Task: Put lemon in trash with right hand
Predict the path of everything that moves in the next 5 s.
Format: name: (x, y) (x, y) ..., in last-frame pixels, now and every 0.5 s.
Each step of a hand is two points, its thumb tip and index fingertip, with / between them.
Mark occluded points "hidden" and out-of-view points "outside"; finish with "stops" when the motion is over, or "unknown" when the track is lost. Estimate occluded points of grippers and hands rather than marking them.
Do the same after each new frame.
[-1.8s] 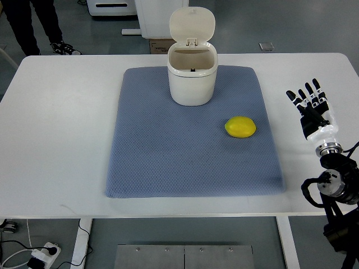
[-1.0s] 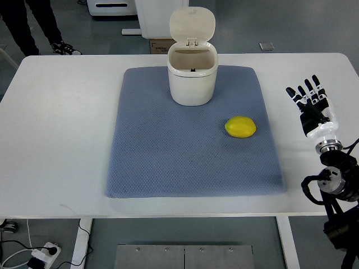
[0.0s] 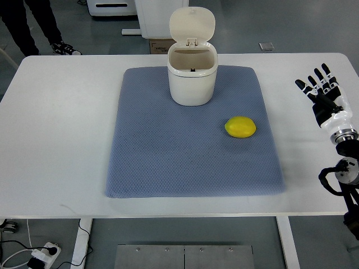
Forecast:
yellow lemon: (241, 127) (241, 127) (241, 127) (241, 127) (241, 127) (241, 127) (241, 127) (240, 127) (239, 124) (248, 109) (257, 72)
black and white robot hand: (296, 81)/(323, 64) (270, 99)/(296, 72) (250, 115)/(272, 79) (240, 128)/(258, 88) (235, 135)/(253, 95) (234, 138)/(250, 100) (235, 137)/(247, 104) (234, 136)/(242, 108) (234, 132)/(238, 112) (241, 117)/(246, 97) (251, 81)/(255, 59)

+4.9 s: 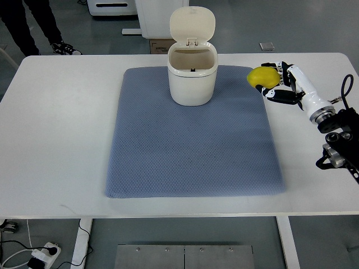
yellow lemon: (264, 78) (240, 54) (216, 37) (194, 44) (196, 47) hidden hidden hidden hidden hidden hidden
black and white robot hand: (257, 86)/(262, 65) (234, 65)/(236, 42) (210, 49)/(210, 24) (188, 55)/(188, 31) (190, 58)/(190, 34) (190, 65)/(193, 25) (203, 69)/(210, 20) (225, 67)/(236, 20) (255, 59)/(277, 24) (267, 68)/(293, 46) (270, 68)/(296, 54)

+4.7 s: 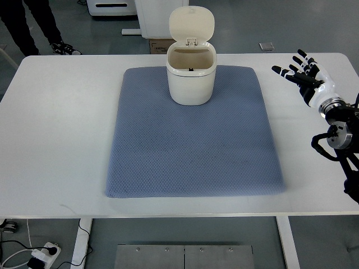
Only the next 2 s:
black and white robot hand: (273, 67)/(298, 50) (269, 68)/(294, 56) (274, 72)/(302, 61) (281, 79)/(313, 67) (277, 82)/(308, 69)

